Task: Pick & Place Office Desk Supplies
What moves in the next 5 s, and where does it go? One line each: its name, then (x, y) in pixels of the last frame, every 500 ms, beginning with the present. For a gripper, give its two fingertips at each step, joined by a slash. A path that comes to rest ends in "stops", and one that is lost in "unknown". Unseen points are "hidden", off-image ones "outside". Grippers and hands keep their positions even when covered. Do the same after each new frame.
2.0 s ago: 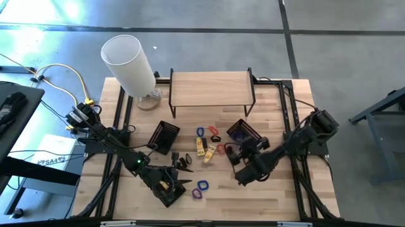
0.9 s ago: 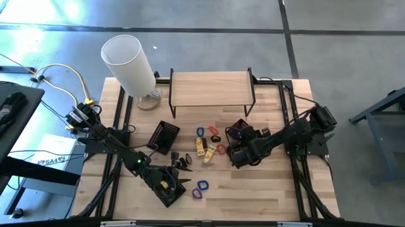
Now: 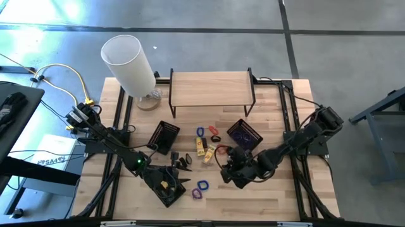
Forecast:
black hair tie: hidden hidden hidden hidden hidden hidden hidden (208, 173) (194, 187) stops
robot's left gripper: (192, 172)/(191, 180) (192, 172)/(191, 180) (192, 173)/(191, 180) (192, 173)/(191, 180) (192, 173)/(191, 180) (192, 173)/(191, 180) (192, 172)/(191, 180) (192, 172)/(191, 180) (195, 181)/(193, 189) (194, 184)/(192, 192) (197, 179)/(195, 187)
robot's right gripper: (222, 166)/(227, 163) (225, 165)/(230, 162) (229, 157)/(235, 155) (229, 155)/(235, 154) (227, 154)/(233, 152) (230, 155)/(231, 155) (224, 163)/(224, 163) (207, 182)/(207, 182) (200, 188)/(200, 188) stops

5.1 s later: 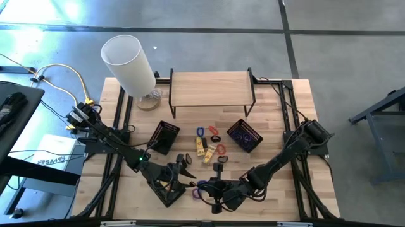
black hair tie: (192, 184) (193, 183) (188, 175) (180, 166) hidden hidden hidden hidden hidden hidden (164, 141)
robot's left gripper: (197, 179)/(195, 186) (196, 183)/(196, 183) (193, 182)/(193, 182) (172, 146)/(172, 146) (161, 133)/(161, 133) (161, 135)/(161, 136) (162, 133)/(162, 134) (160, 132)/(164, 136) (162, 132)/(166, 137) (169, 150)/(171, 156) (174, 157)/(175, 164)
robot's right gripper: (198, 186)/(198, 186) (199, 186)/(199, 186) (201, 194)/(202, 184) (203, 194)/(204, 184) (203, 194)/(204, 185) (202, 194)/(203, 185) (202, 194)/(203, 185) (202, 194)/(203, 185) (204, 193)/(205, 184) (204, 189)/(205, 181) (204, 186)/(205, 177)

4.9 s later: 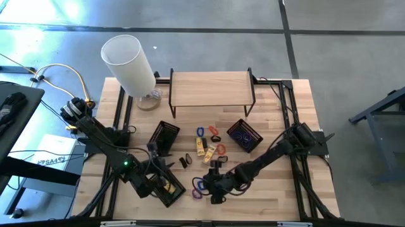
blue hair tie: (203, 185) (203, 185) (203, 185) (203, 185) (203, 185) (202, 185) (201, 185) (206, 183) (213, 179) (231, 156) (243, 139)
purple hair tie: (197, 194) (197, 194) (197, 194) (197, 194) (197, 194) (197, 194) (197, 194) (198, 190) (200, 185) stops
robot's left gripper: (173, 155)/(175, 162) (174, 157)/(176, 164) (174, 157)/(176, 164) (174, 157)/(175, 165) (174, 158)/(176, 165) (174, 158)/(176, 165) (175, 158)/(176, 165) (175, 158)/(176, 165) (174, 158)/(176, 165) (177, 157)/(179, 164) (183, 170)/(183, 177)
robot's right gripper: (204, 186)/(204, 178) (203, 185)/(203, 178) (201, 183)/(202, 176) (204, 183)/(205, 173) (203, 184)/(204, 174) (203, 185)/(203, 176) (203, 183)/(204, 176) (203, 178)/(203, 178) (214, 175)/(214, 174) (233, 150)/(233, 150) (249, 137)/(249, 137)

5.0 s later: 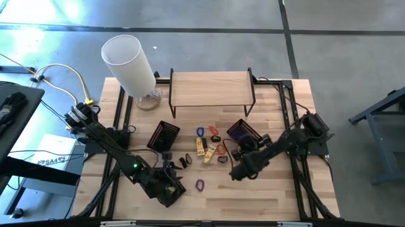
yellow eraser: (209, 154) (209, 154) (209, 154) (209, 154) (209, 154) (209, 154) (209, 154) (209, 154) (209, 154) (210, 154) (205, 163)
robot's left gripper: (183, 170)/(183, 177) (185, 173)/(184, 180) (186, 174)/(185, 181) (202, 164)/(202, 171) (207, 158)/(210, 171) (208, 156)/(212, 168) (206, 152)/(212, 164) (205, 152)/(212, 163) (205, 152)/(211, 163) (203, 151)/(207, 159) (205, 158)/(206, 162)
robot's right gripper: (249, 137)/(249, 137) (246, 136)/(248, 135) (243, 135)/(252, 131) (235, 159)/(241, 151) (230, 170)/(236, 161) (229, 172)/(234, 163) stops

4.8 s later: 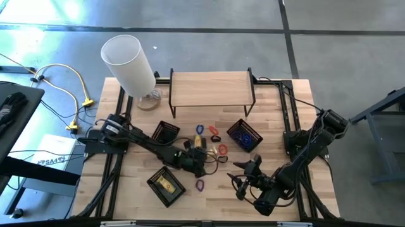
yellow eraser: (210, 154) (196, 176) (167, 188) (168, 187) stops
robot's left gripper: (204, 154)/(205, 158) (194, 173)/(193, 177) (161, 185)/(159, 190) (162, 180)/(161, 185) (162, 180)/(161, 184) (162, 179)/(160, 186) (163, 179)/(160, 187) (173, 174)/(169, 183) (185, 161)/(183, 170) (189, 157)/(187, 164) (190, 148)/(189, 155)

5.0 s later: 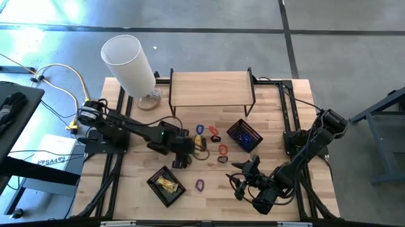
black hair tie: (189, 159) hidden hidden hidden hidden hidden hidden (190, 156) hidden hidden (165, 143)
robot's left gripper: (190, 148)/(189, 155) (191, 151)/(189, 158) (192, 148)/(190, 156) (191, 151)/(190, 157) (190, 152)/(189, 159) (190, 153)/(189, 157) (190, 153)/(190, 153) (190, 152)/(190, 152) (172, 130)/(172, 130) (162, 132)/(162, 132) (164, 134)/(164, 134)

